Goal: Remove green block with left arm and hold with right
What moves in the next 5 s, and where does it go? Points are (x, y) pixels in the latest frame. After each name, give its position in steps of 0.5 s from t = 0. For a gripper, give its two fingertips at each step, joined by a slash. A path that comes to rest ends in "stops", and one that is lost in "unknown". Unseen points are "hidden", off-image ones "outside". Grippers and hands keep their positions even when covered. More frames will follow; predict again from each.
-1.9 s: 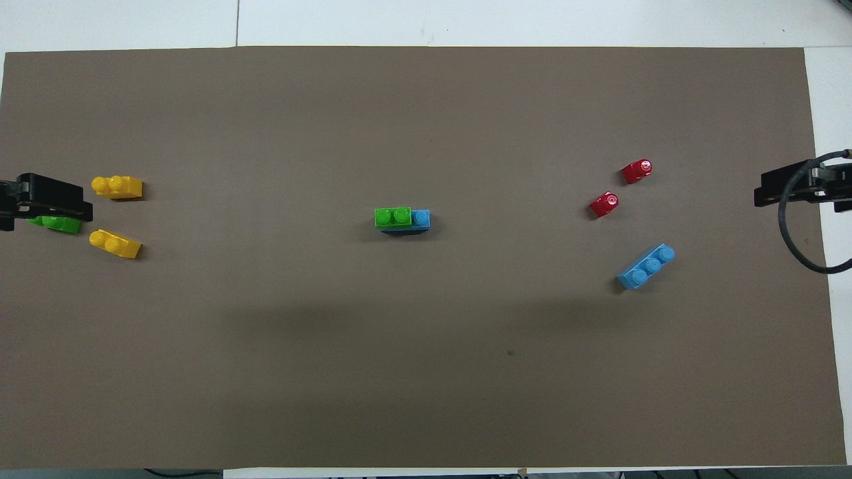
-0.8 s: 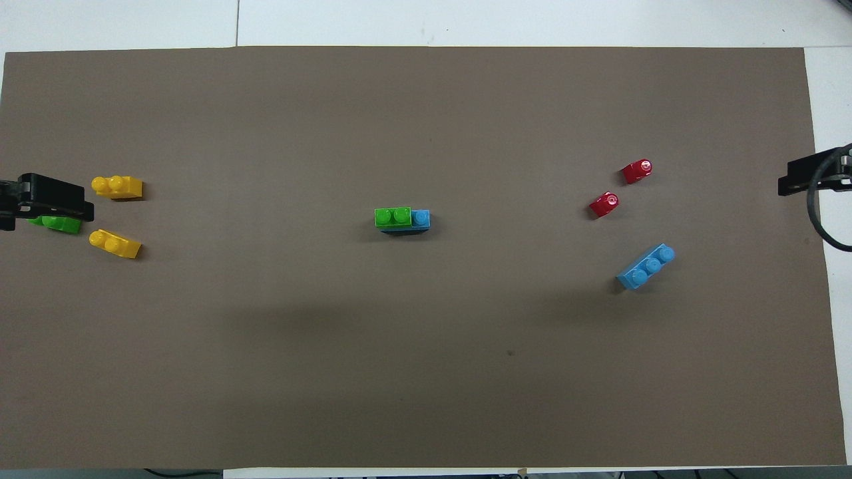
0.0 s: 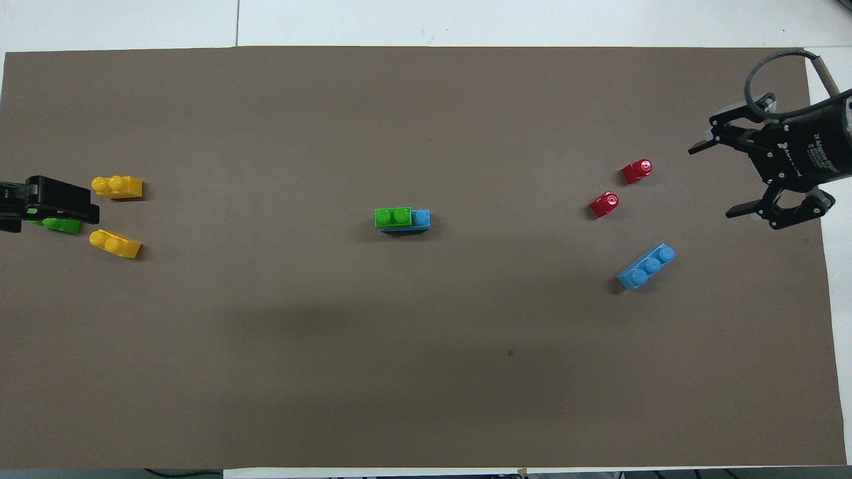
robot's left gripper: (91, 214)/(17, 223) (127, 246)/(57, 255) (173, 269)/(108, 290) (232, 270)/(173, 303) (275, 253)/(238, 308) (295, 243)/(283, 307) (310, 239)/(310, 301) (325, 225)/(333, 282) (345, 216)/(356, 270) (356, 211)/(368, 263) (363, 201)/(377, 251)
robot's right gripper: (727, 209)/(693, 151) (657, 194)/(640, 131) (609, 170)/(602, 107) (564, 192)/(550, 131) (538, 201)/(525, 145) (520, 204)/(507, 150) (501, 197)/(492, 144) (472, 204)/(464, 153) (452, 210)/(445, 162) (439, 212)/(435, 165) (433, 216)/(429, 170)

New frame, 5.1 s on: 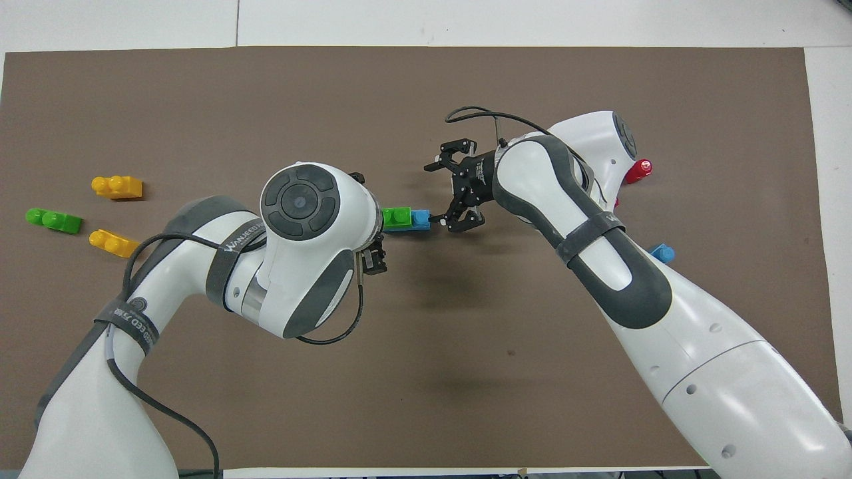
robot's left gripper: (364, 200)/(377, 250) (369, 195)/(381, 243) (369, 196)/(382, 243) (372, 193)/(385, 241) (375, 193)/(387, 240) (375, 193)/(388, 240) (376, 194)/(388, 240) (379, 194)/(391, 241) (379, 196)/(391, 239) (384, 208)/(389, 227) (383, 206)/(388, 225)
robot's right gripper: (432, 217)/(428, 171) (426, 231)/(422, 183) (432, 240)/(427, 194) (428, 242)/(425, 196) (422, 246)/(420, 200) (417, 245)/(416, 203) (413, 231)/(413, 214) stops

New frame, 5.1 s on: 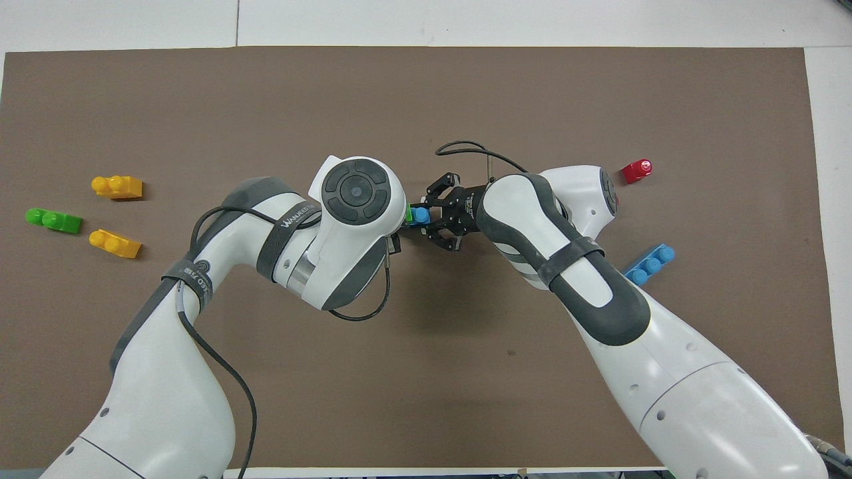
green block: (393, 214) (386, 209) (362, 206) (310, 205) (229, 190) (164, 194) (152, 204) (169, 211) (179, 213) (182, 212) (186, 212)
long blue block: (403, 217) (403, 217) (404, 216) (417, 192) (472, 176) (538, 191) (575, 208) (572, 222) (571, 229) stops
robot's left gripper: (382, 206)/(387, 224) (372, 197)/(377, 215) (346, 200)/(351, 220) (297, 193)/(297, 215) (219, 179)/(214, 200) (153, 179)/(145, 197) (147, 189)/(138, 206) (168, 197)/(158, 212) (181, 197)/(171, 212) stops
robot's right gripper: (413, 226)/(413, 208) (414, 225)/(413, 208) (414, 225)/(413, 208) (424, 200)/(425, 182) (483, 187)/(482, 167) (550, 197)/(547, 178) (587, 216)/(582, 197) (580, 230)/(575, 212) (582, 235)/(576, 218) stops

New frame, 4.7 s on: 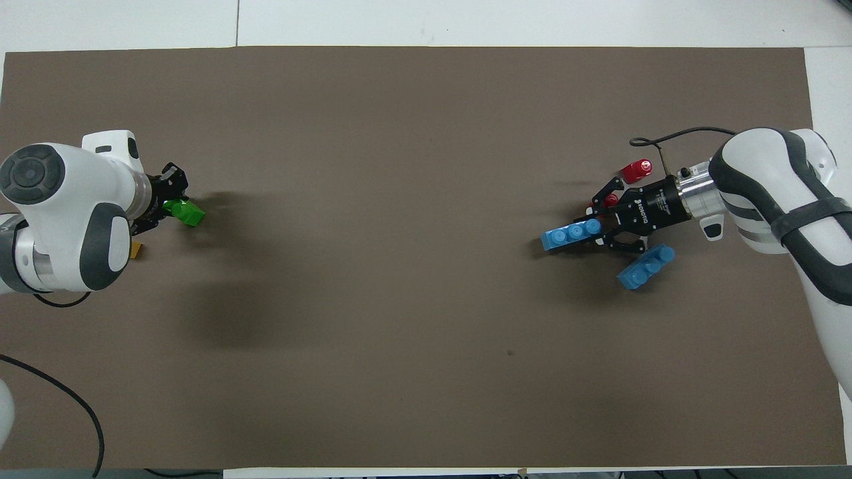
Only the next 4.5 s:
robot's left gripper: (180, 196)/(170, 209) (184, 194)/(172, 211) (186, 180)/(158, 217) (155, 160)/(122, 201) (117, 146)/(63, 180) (89, 173)/(19, 194) (66, 226)/outside (74, 213)/(0, 222) (69, 209)/outside (65, 210)/outside
robot's right gripper: (581, 240)/(575, 223) (580, 240)/(574, 224) (584, 246)/(574, 216) (592, 249)/(577, 204) (613, 221)/(594, 171) (670, 195)/(628, 157) (745, 181)/(683, 174) (811, 201)/(737, 202) (816, 211)/(741, 212) (819, 210)/(744, 212)

